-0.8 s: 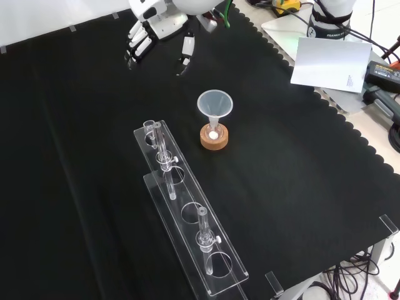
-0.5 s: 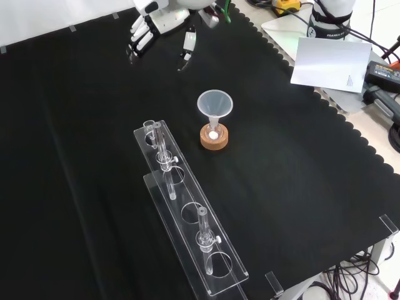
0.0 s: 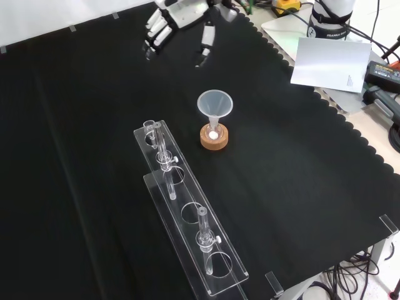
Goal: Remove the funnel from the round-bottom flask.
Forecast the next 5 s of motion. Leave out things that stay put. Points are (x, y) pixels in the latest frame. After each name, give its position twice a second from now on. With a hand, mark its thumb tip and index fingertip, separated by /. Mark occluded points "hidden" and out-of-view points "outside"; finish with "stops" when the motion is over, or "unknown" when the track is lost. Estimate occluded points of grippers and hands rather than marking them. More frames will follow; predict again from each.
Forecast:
white five-fingered robot hand: (198, 66)/(149, 58) (221, 71)/(170, 65) (241, 76)/(187, 74) (248, 87)/(193, 88) (252, 97)/(197, 101) (252, 102)/(196, 107) (251, 106)/(195, 113) (247, 107)/(190, 115) (245, 108)/(188, 116) (242, 110)/(187, 118) (240, 110)/(191, 116)

